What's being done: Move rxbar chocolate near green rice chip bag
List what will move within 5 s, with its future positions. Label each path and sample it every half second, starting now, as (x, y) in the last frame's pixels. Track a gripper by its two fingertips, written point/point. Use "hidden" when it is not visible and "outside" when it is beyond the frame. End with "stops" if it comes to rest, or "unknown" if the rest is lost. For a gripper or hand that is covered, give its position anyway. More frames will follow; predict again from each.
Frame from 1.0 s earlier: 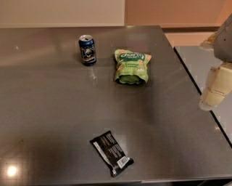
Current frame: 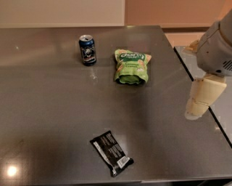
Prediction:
black rxbar chocolate bar: (112, 153) (112, 153) (112, 153) (112, 153) (112, 153) (112, 153) (111, 152) (111, 150) (110, 149) (110, 145) (113, 135)
robot gripper with beige fingers: (183, 51)/(191, 117) (160, 61)/(171, 132) (139, 77)/(156, 153) (123, 90)/(145, 168) (117, 97)/(139, 170) (111, 104)/(133, 172) (108, 112)/(128, 171) (107, 121)/(123, 168) (105, 131)/(118, 165) (106, 133)/(116, 159) (114, 128)/(119, 143)

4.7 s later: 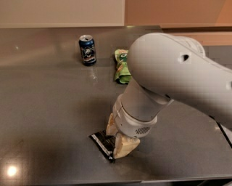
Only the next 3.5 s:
black rxbar chocolate bar: (109, 143) (114, 130) (125, 111) (136, 87) (143, 74) (147, 69) (150, 78) (154, 88)
robot gripper with beige fingers: (107, 134)/(115, 157) (117, 126)/(120, 136) (130, 107)/(132, 113) (143, 82)/(144, 88) (149, 69)/(151, 74) (152, 65)/(153, 69) (154, 57)/(154, 83) (155, 49)/(154, 97)

